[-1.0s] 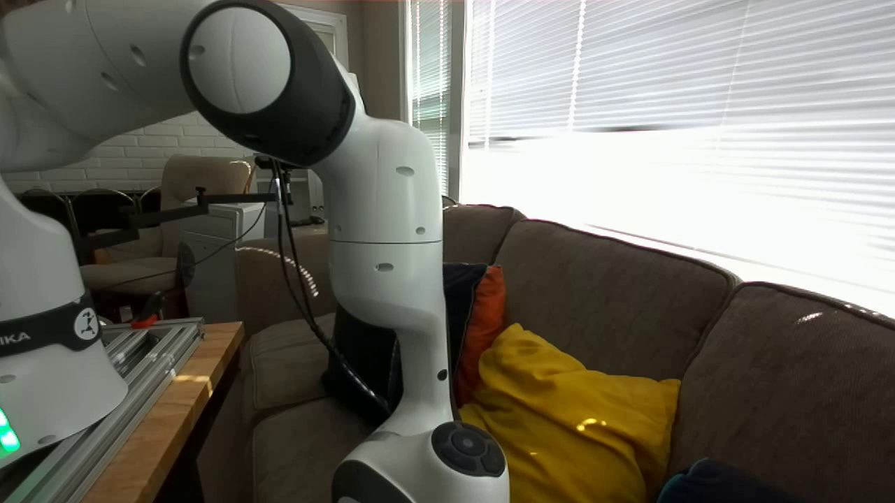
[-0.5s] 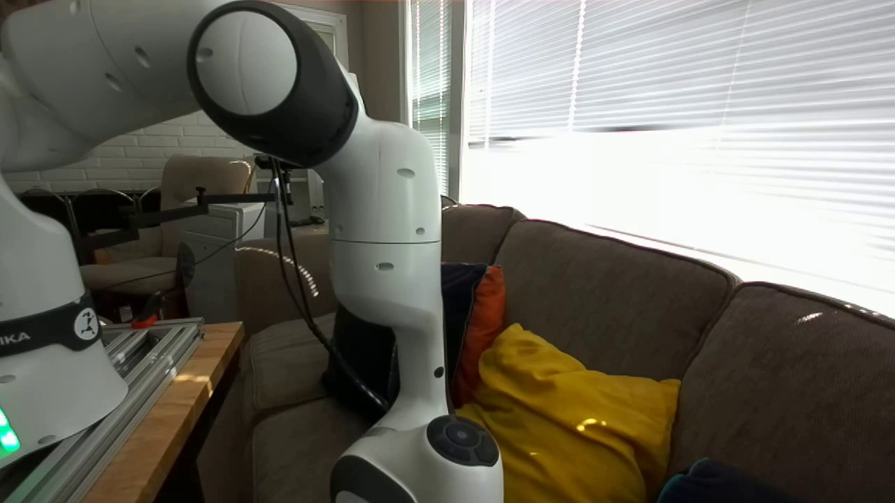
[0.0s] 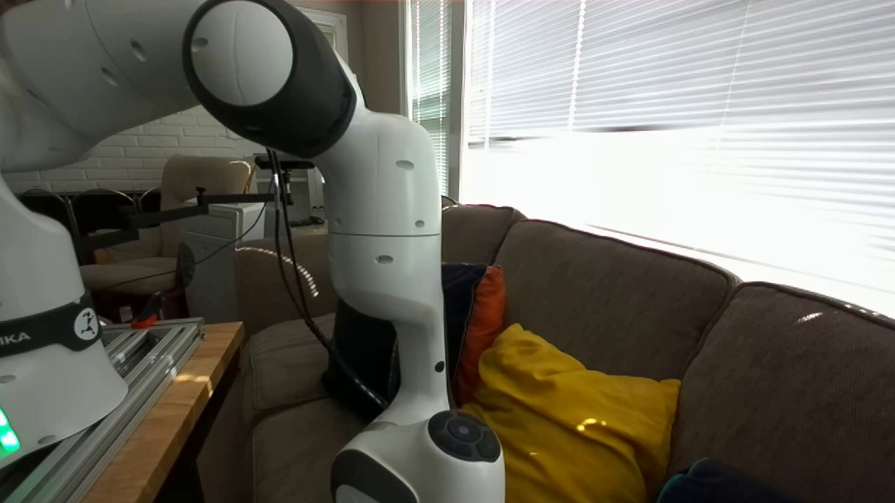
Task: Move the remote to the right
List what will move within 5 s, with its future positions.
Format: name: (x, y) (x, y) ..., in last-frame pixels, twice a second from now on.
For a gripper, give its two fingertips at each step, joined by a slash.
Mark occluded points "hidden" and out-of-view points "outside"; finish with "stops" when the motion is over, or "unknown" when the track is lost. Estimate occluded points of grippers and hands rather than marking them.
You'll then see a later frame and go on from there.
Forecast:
gripper: outside outside outside outside outside/(388, 498) outside/(397, 479) outside outside outside outside outside

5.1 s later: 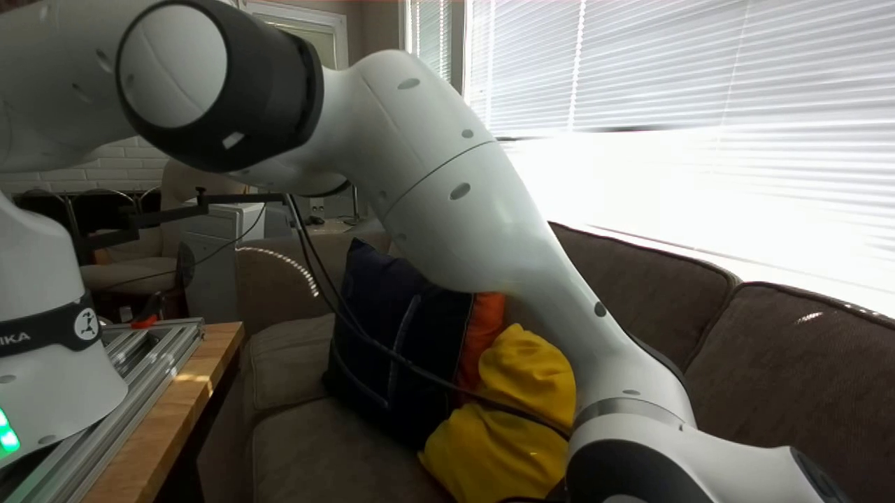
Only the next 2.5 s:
gripper: outside outside outside outside/(429, 499) outside/(395, 467) (405, 480)/(378, 420)

